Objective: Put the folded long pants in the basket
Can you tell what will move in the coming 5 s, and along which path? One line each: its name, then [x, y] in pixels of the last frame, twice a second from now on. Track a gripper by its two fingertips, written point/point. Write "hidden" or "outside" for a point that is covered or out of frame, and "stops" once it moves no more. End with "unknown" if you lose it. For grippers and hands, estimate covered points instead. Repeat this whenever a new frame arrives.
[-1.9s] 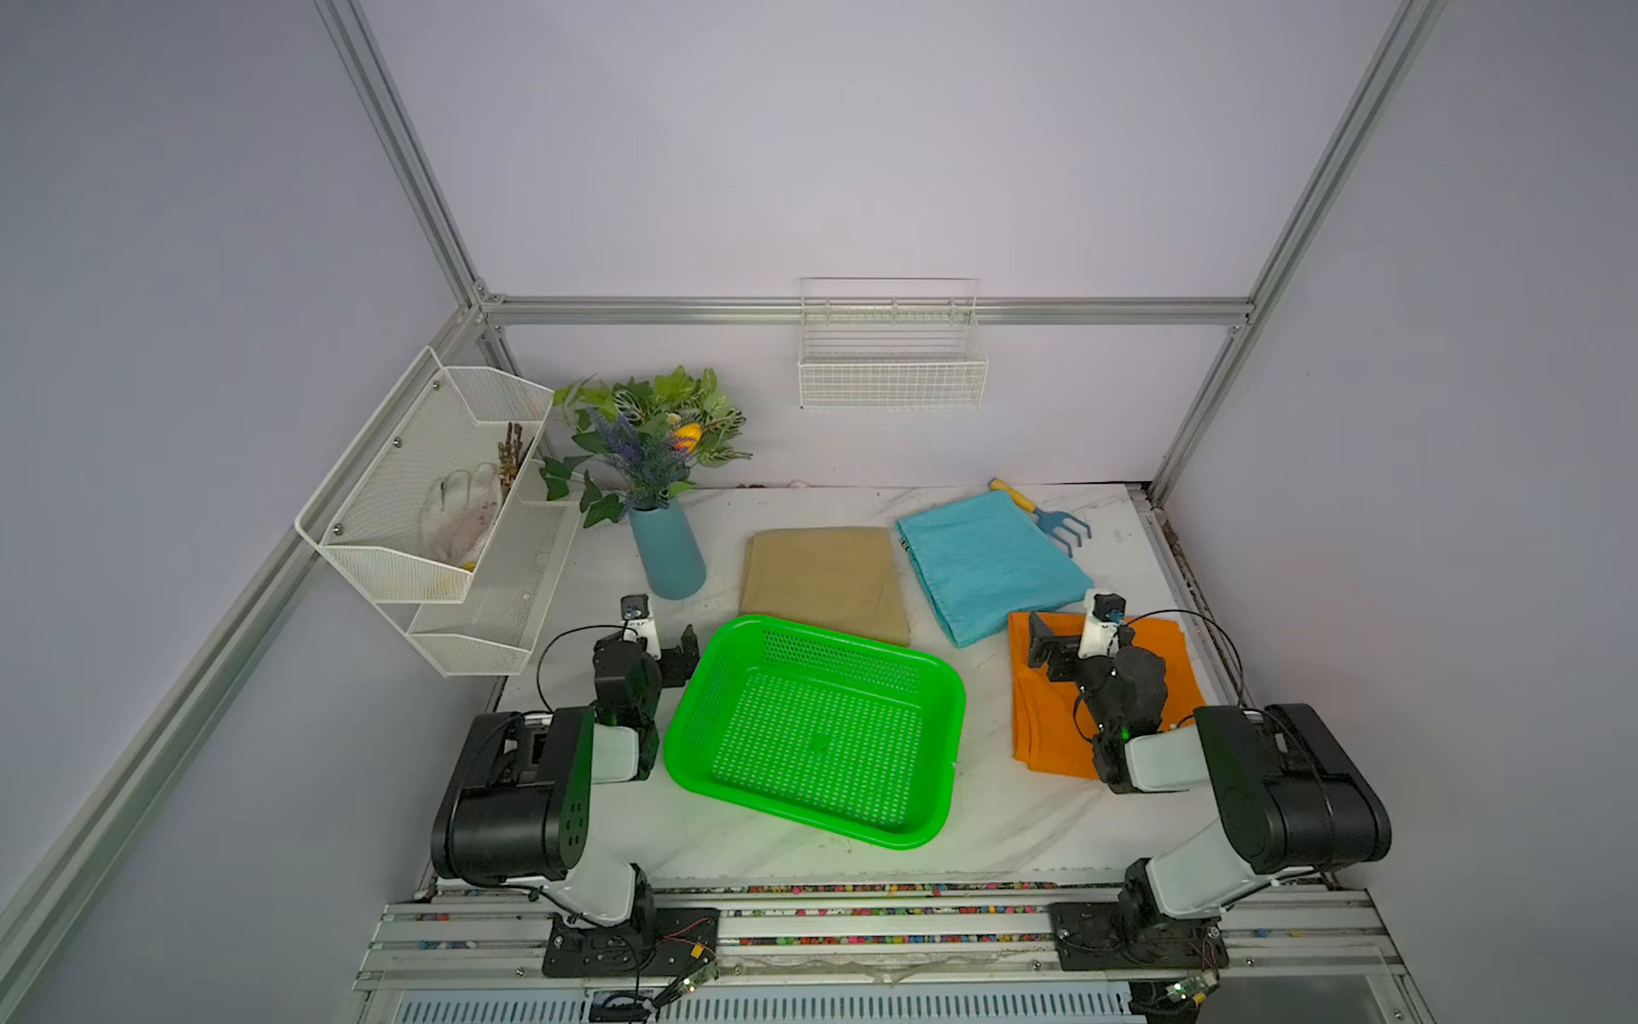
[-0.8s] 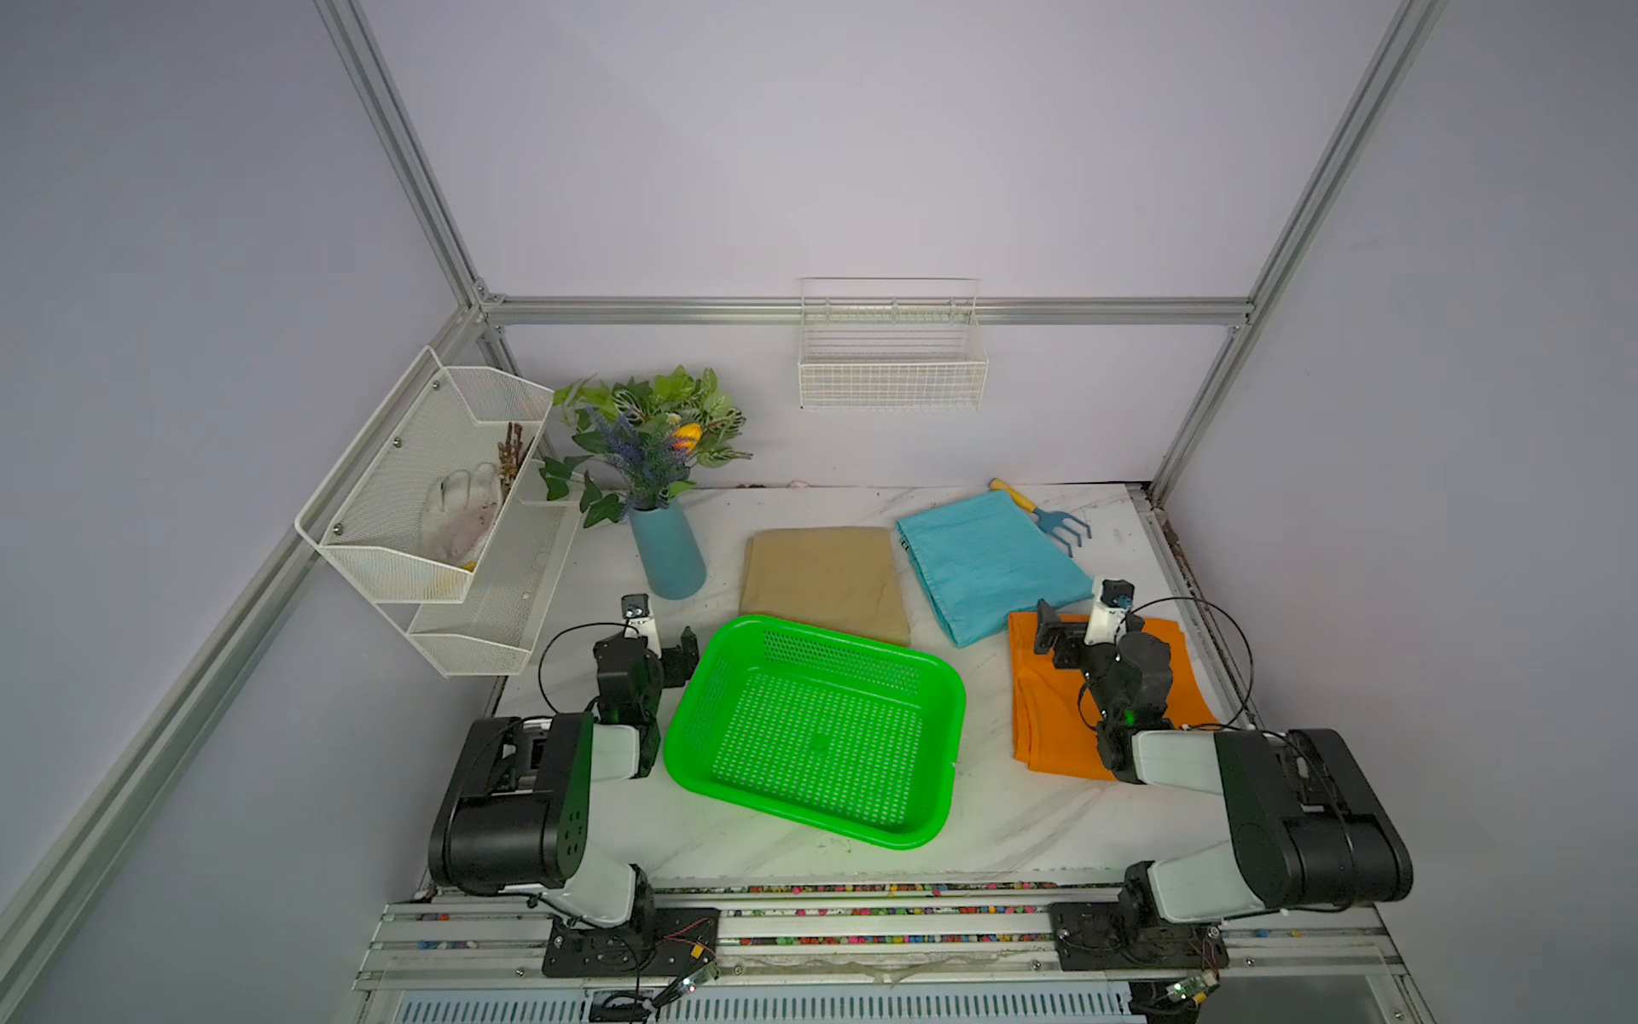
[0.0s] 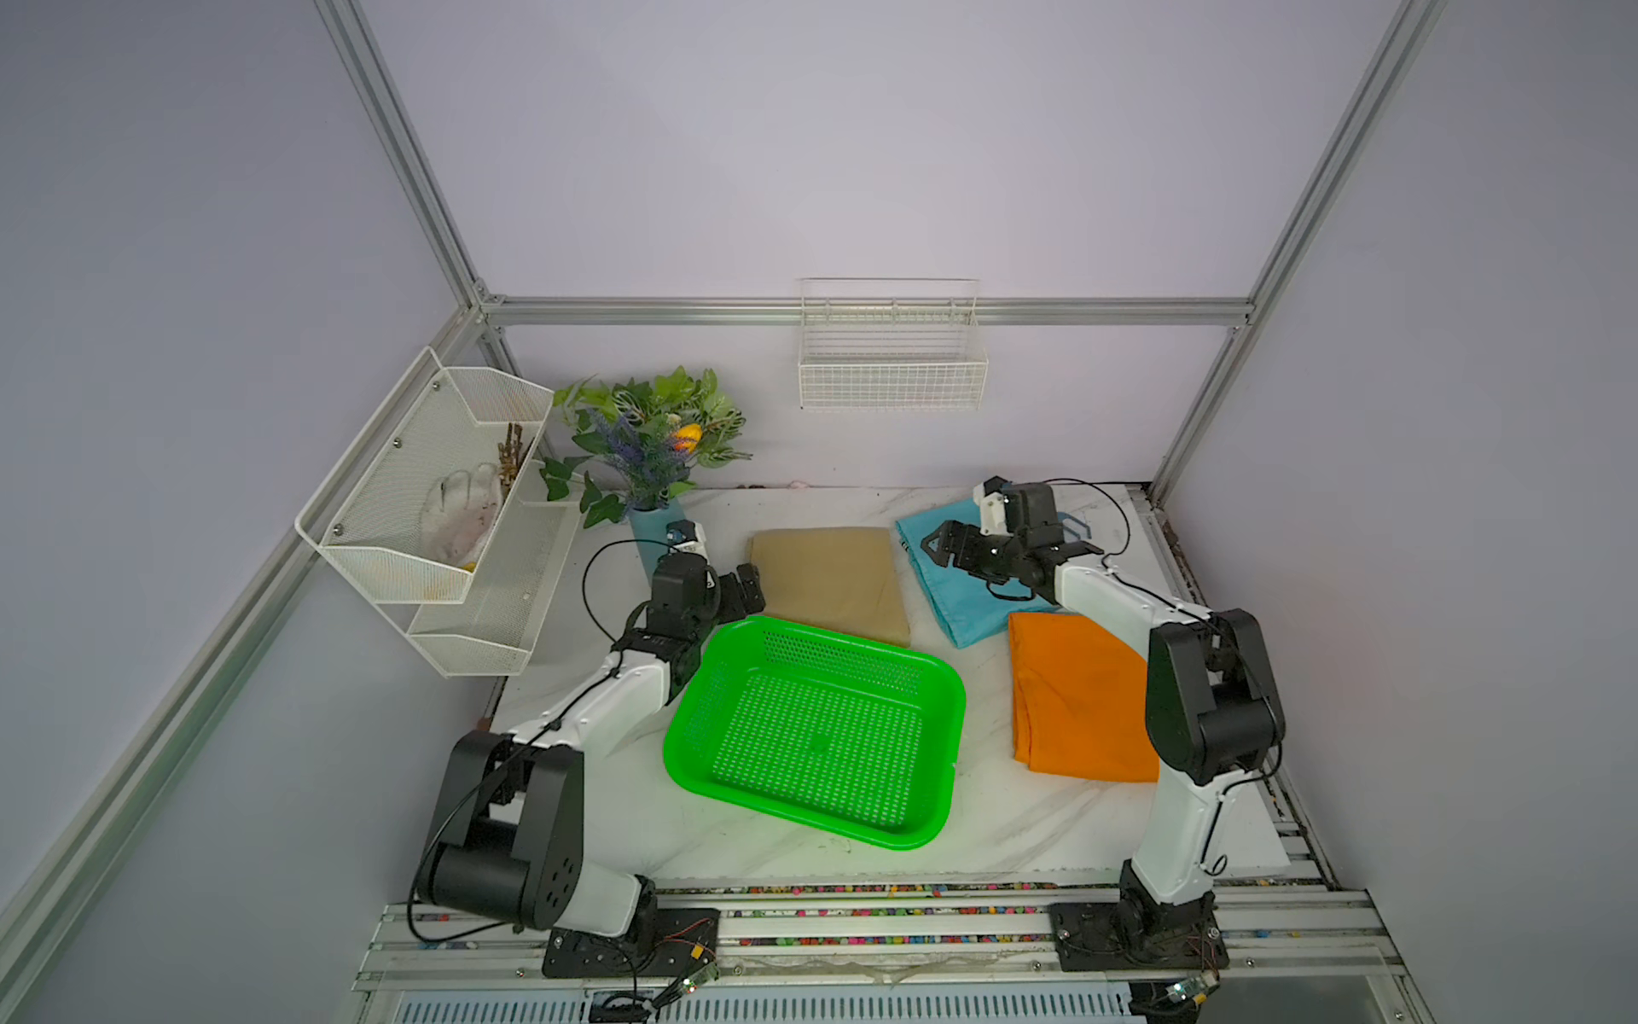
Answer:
folded tan pants: [824, 584] [824, 584] [824, 584] [824, 584] [824, 584] [824, 584] [832, 549] [847, 528] [841, 601] [830, 684] [822, 739]
left gripper: [750, 566]/[763, 609] [754, 562]/[767, 605] [758, 559]/[771, 601] [763, 556]/[775, 596] [773, 545]/[786, 581] [784, 565]/[790, 577] [800, 525]/[803, 533] [810, 500]/[812, 508] [810, 558]/[811, 566] [803, 631]/[803, 639] [791, 690]/[791, 700]
right gripper: [924, 556]/[942, 522] [901, 567]/[918, 537] [878, 579]/[894, 551] [855, 591]/[870, 566] [857, 591]/[868, 576] [857, 589]/[863, 580] [862, 546]/[865, 540] [881, 521]/[884, 513] [884, 608]/[887, 600] [877, 701]/[880, 693] [866, 756]/[868, 746]

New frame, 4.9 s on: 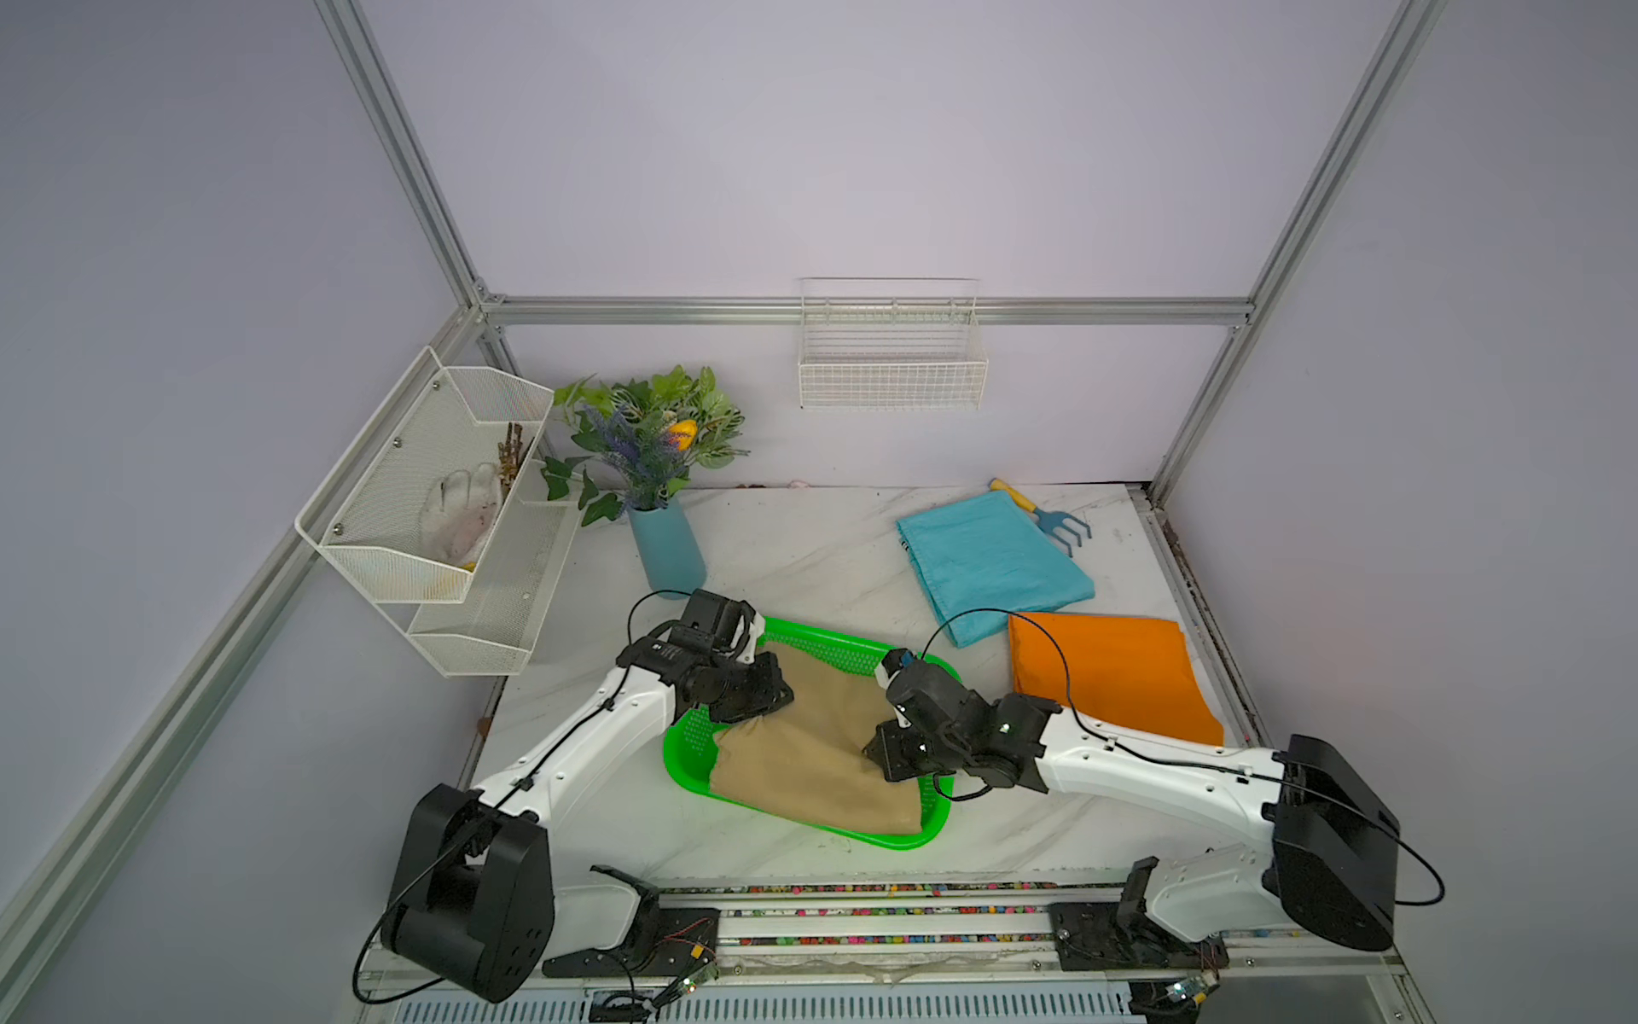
green plastic basket: [816, 730] [825, 723] [832, 717] [835, 710] [816, 701] [791, 681] [778, 671] stops
folded tan pants: [822, 740] [824, 736] [821, 723] [817, 711] [801, 704] [778, 691] [765, 684] stops
folded turquoise pants: [988, 563] [988, 563] [988, 563] [988, 563] [988, 563] [988, 563] [988, 563] [988, 563] [981, 563] [961, 560] [944, 556]
left gripper: [791, 689]/[791, 699] [795, 695]/[795, 705] [803, 630]/[807, 657] [809, 557]/[818, 600] [811, 520]/[822, 563] [841, 496]/[857, 536] [872, 486]/[888, 523] [889, 502]/[904, 538] [895, 524]/[910, 558] stops
right gripper: [865, 755]/[868, 745] [869, 759]/[872, 749] [902, 740]/[902, 709] [932, 723]/[932, 673] [926, 717]/[932, 673] [917, 627]/[922, 585] [967, 562]/[977, 523] [1041, 547]/[1058, 513] [1035, 567]/[1055, 535] [1011, 572]/[1032, 541] [992, 563]/[1016, 532]

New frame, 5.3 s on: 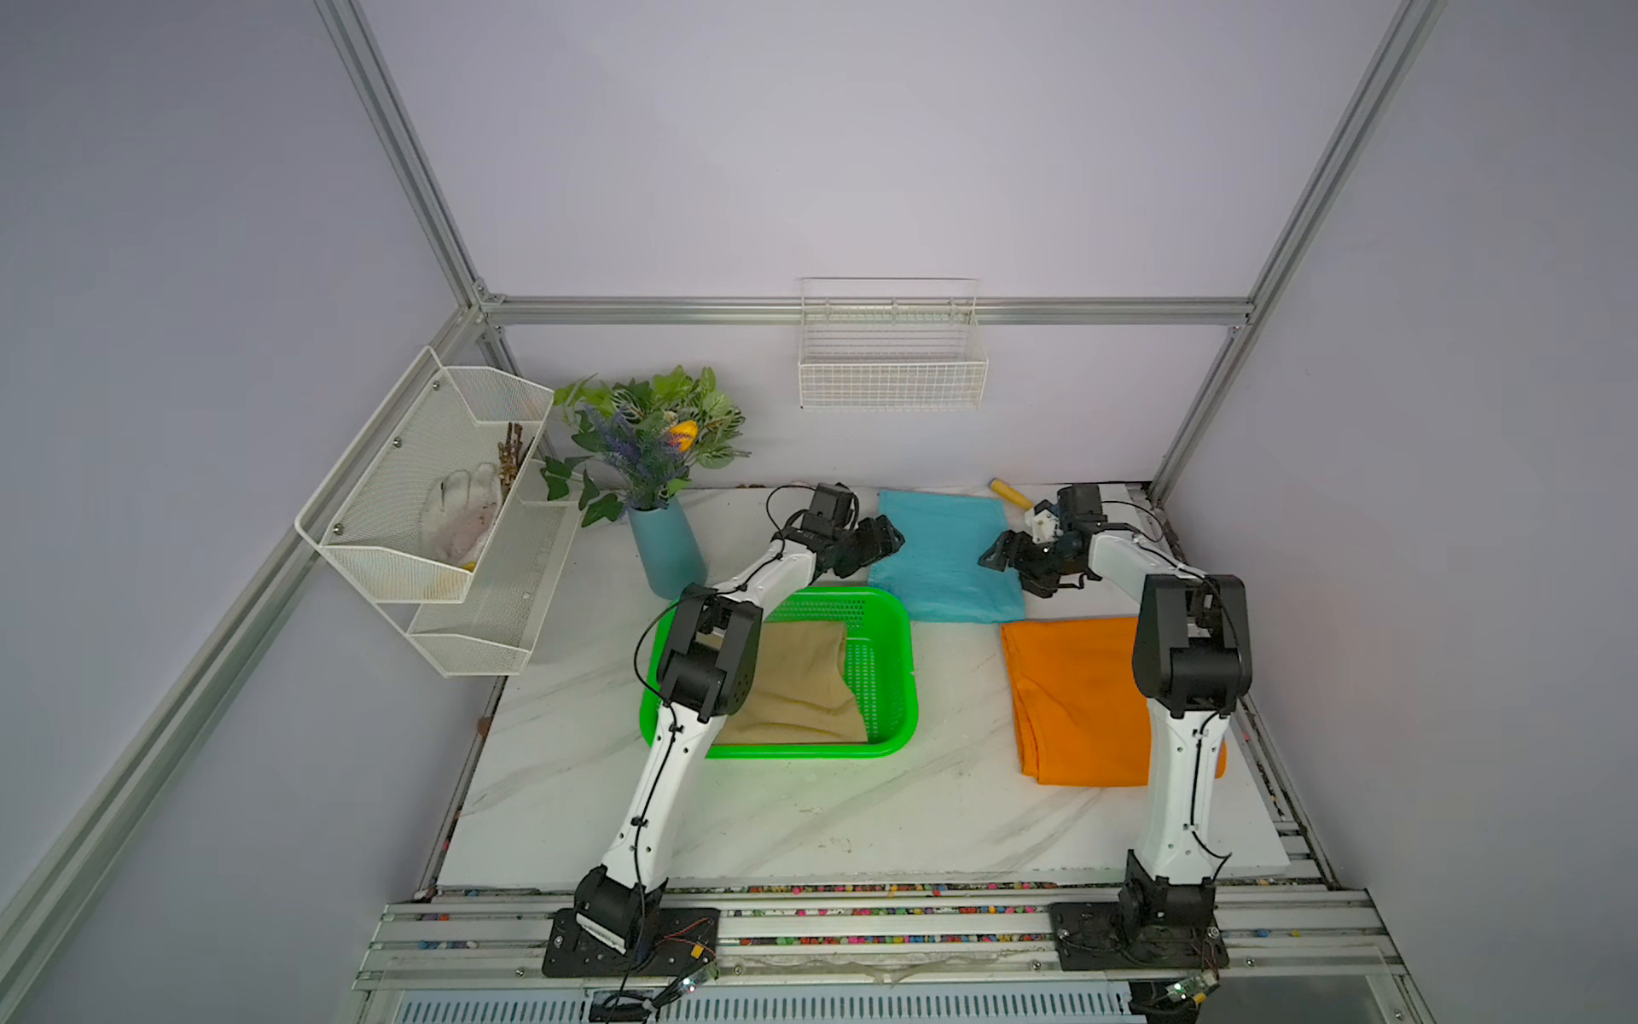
folded turquoise pants: [944, 556] [939, 556] [939, 530] [895, 564] [841, 623] [801, 669] stops
folded orange pants: [1106, 701] [1106, 701] [1106, 701] [1106, 701] [1106, 701] [1106, 701] [1106, 701] [1106, 701] [1106, 701] [1092, 680] [1028, 630]
left gripper: [886, 515]/[901, 548] [898, 550]/[901, 558] [906, 520]/[909, 527] [860, 552]/[862, 561] [807, 607]/[809, 617] [766, 658]/[766, 668] [755, 668]/[755, 678] [763, 540]/[776, 581] [909, 528]/[920, 575] [953, 537]/[963, 581] [967, 515]/[977, 560]
right gripper: [980, 563]/[1006, 532] [962, 576]/[967, 568] [967, 540]/[973, 532] [925, 575]/[928, 567] [873, 639]/[876, 631] [837, 687]/[839, 679] [824, 694]/[827, 684] [892, 631]/[898, 589] [1010, 652]/[1026, 609] [1026, 652]/[1043, 613] [968, 600]/[990, 568]

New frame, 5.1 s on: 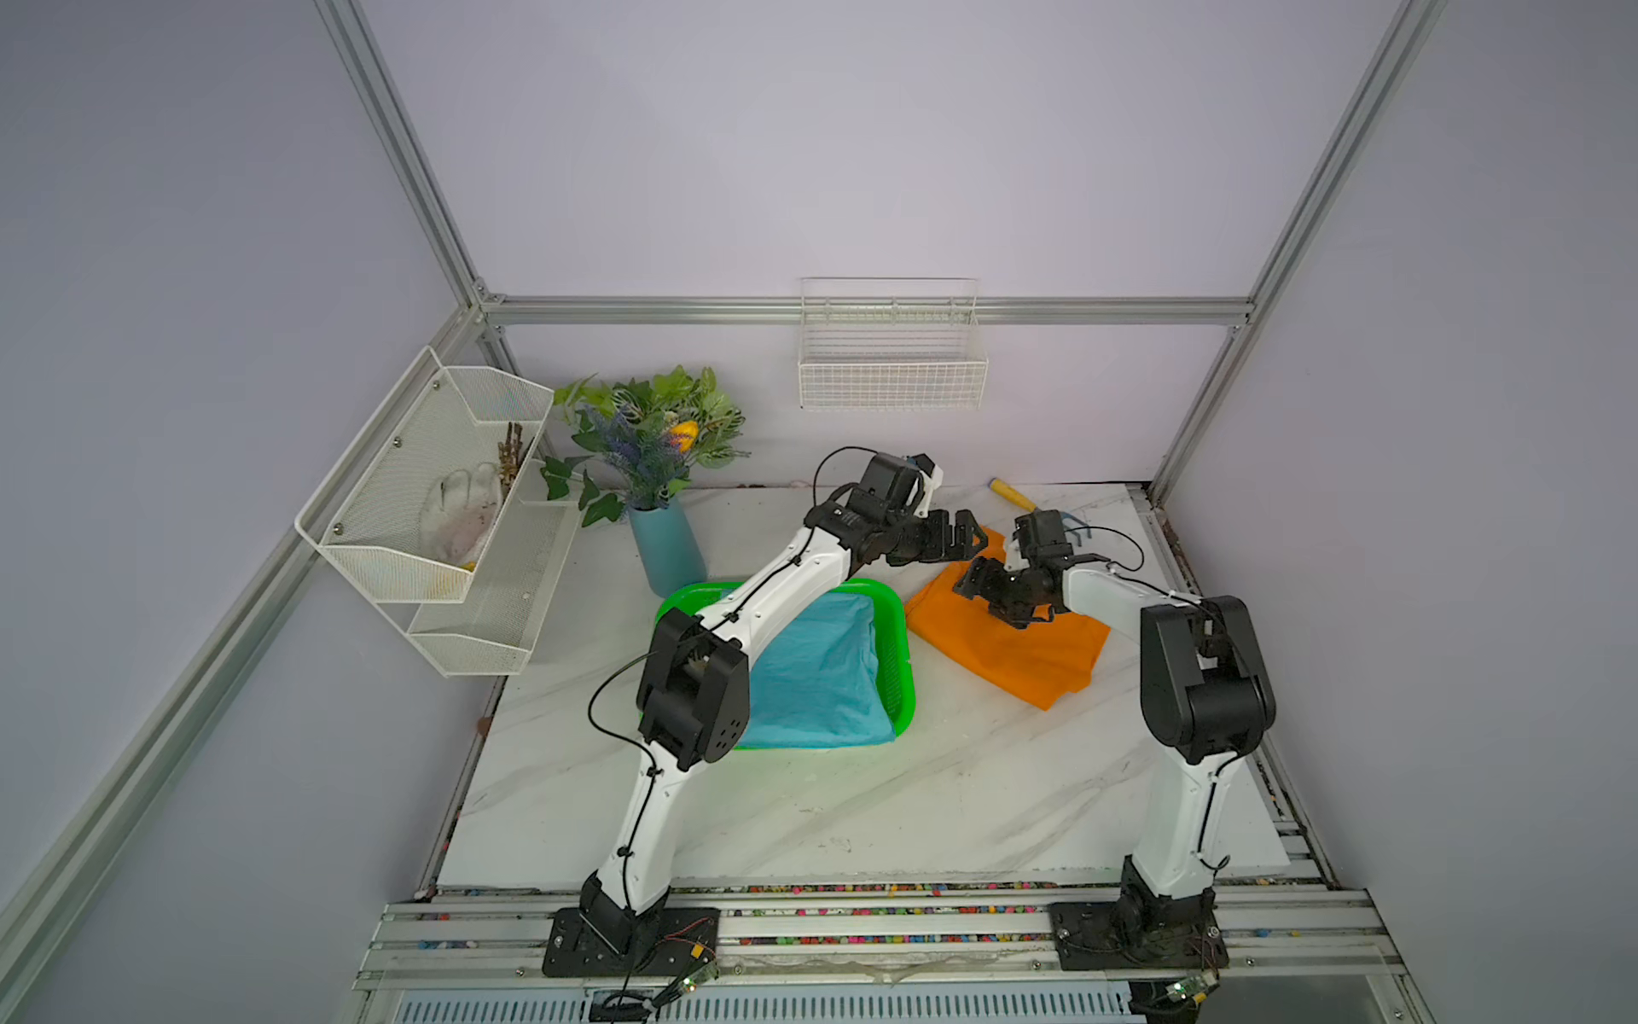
folded orange pants: [1014, 620] [1014, 617] [1012, 615] [1004, 613] [1011, 629] [1028, 651] [1031, 655] [1030, 650] [1017, 619] [955, 577] [854, 600]
left gripper: [970, 509]/[980, 556] [966, 528]/[974, 571] [959, 530]/[967, 572] [960, 533]/[967, 577] [977, 537]/[979, 581] [984, 570]/[985, 611] [984, 598]/[984, 623] [986, 613]/[986, 622] [985, 581]/[985, 590] [923, 541]/[923, 551] [812, 579]/[812, 589]
right gripper: [955, 589]/[978, 558] [1025, 614]/[1052, 582] [1064, 650]/[1092, 626] [1041, 641]/[1048, 634] [1049, 662]/[1056, 654] [1071, 687]/[1076, 679] [1072, 690]/[1077, 682] [1068, 679]/[1073, 672] [1055, 636]/[1060, 629] [991, 585]/[995, 579] [895, 598]/[898, 590]

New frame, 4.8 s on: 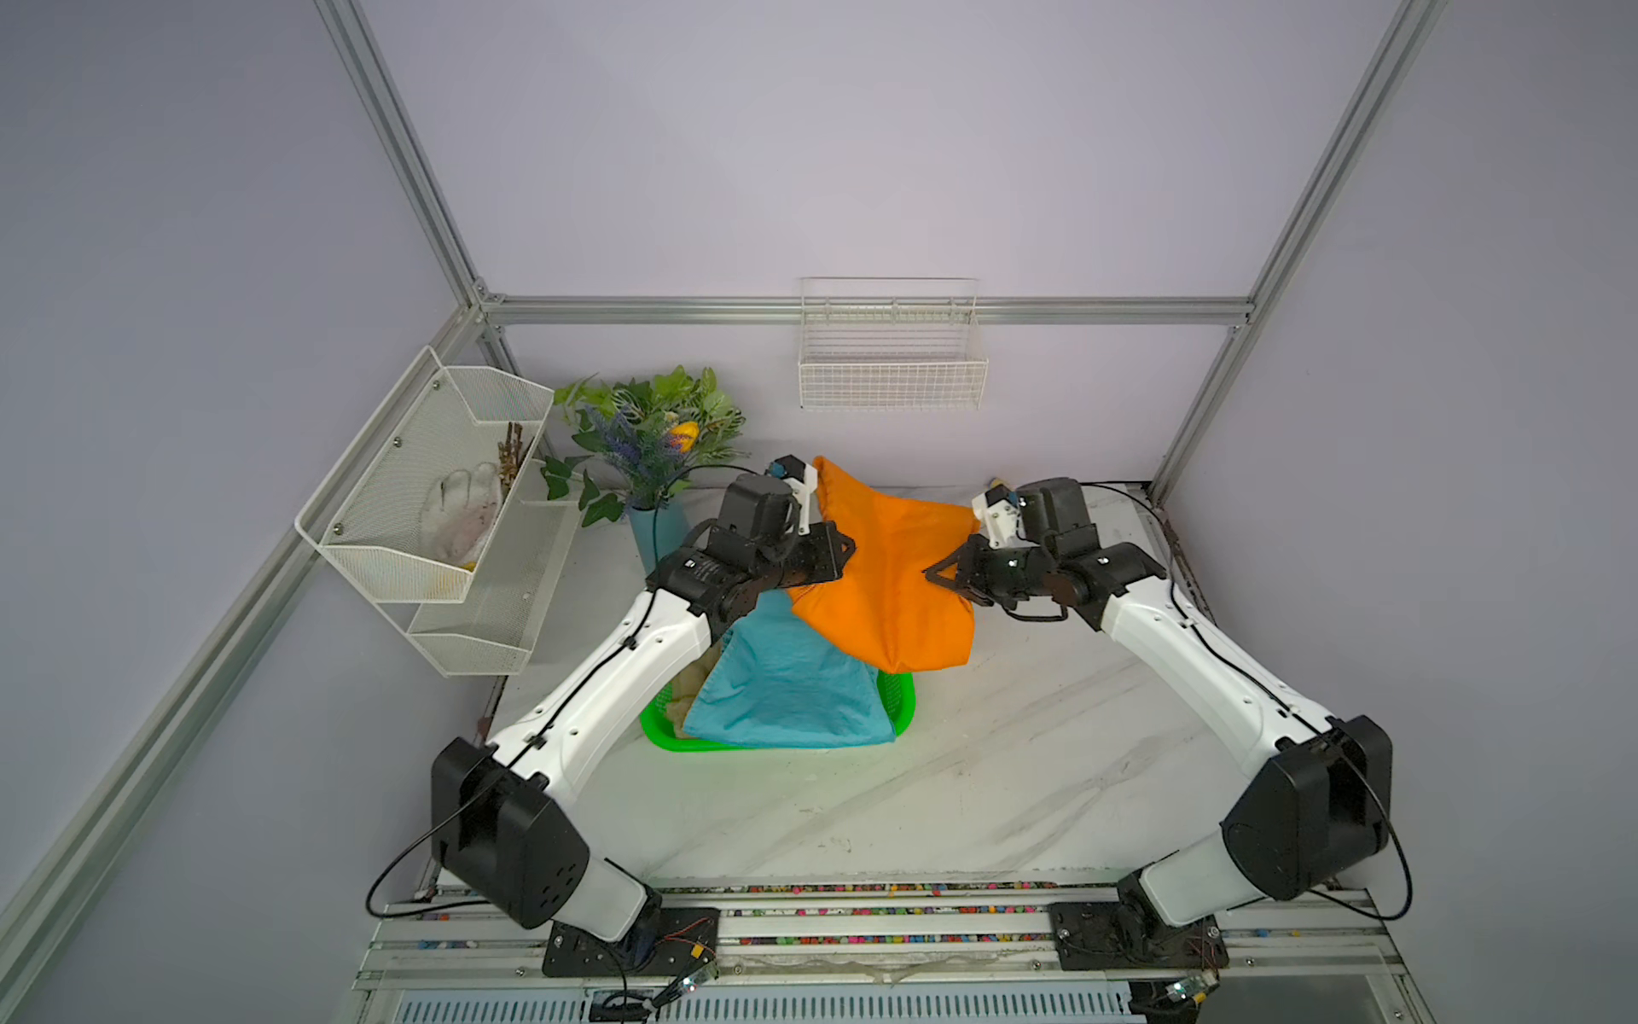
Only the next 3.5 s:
folded orange pants: [888, 571] [804, 643] [804, 652] stops
left gripper: [852, 543]/[852, 553] [752, 632]/[752, 643] [716, 619]/[732, 623] [680, 601]/[714, 600] [609, 653]/[678, 650] [623, 622]/[688, 617] [624, 609]/[686, 603] [624, 609]/[686, 602]
right gripper: [924, 576]/[926, 568] [852, 630]/[855, 622] [910, 611]/[917, 588] [971, 587]/[983, 548] [1026, 650]/[1083, 653] [1046, 614]/[1102, 622] stops

